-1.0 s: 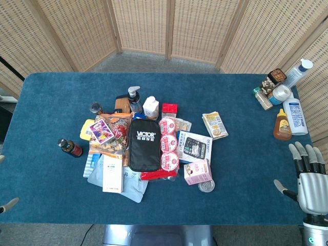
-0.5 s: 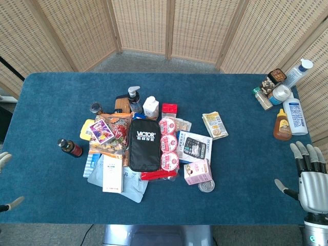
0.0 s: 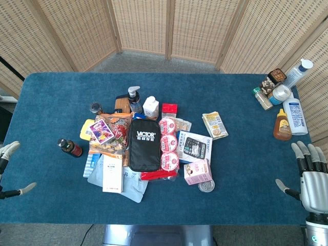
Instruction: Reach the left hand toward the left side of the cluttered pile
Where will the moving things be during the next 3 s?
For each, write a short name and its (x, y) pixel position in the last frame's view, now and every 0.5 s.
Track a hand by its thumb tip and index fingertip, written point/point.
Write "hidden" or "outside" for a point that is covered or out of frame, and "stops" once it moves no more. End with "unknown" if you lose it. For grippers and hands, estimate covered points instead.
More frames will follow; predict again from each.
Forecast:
small dark bottle with red label: (70, 148) (70, 148) (70, 148) (70, 147) (62, 153) (54, 149) (49, 147)
left robot hand: (36, 183)/(19, 144) (56, 166)/(36, 132) (74, 161)/(55, 131) (83, 155)/(64, 126) (80, 151)/(64, 141) (75, 145)/(58, 137) (73, 141)/(54, 134)

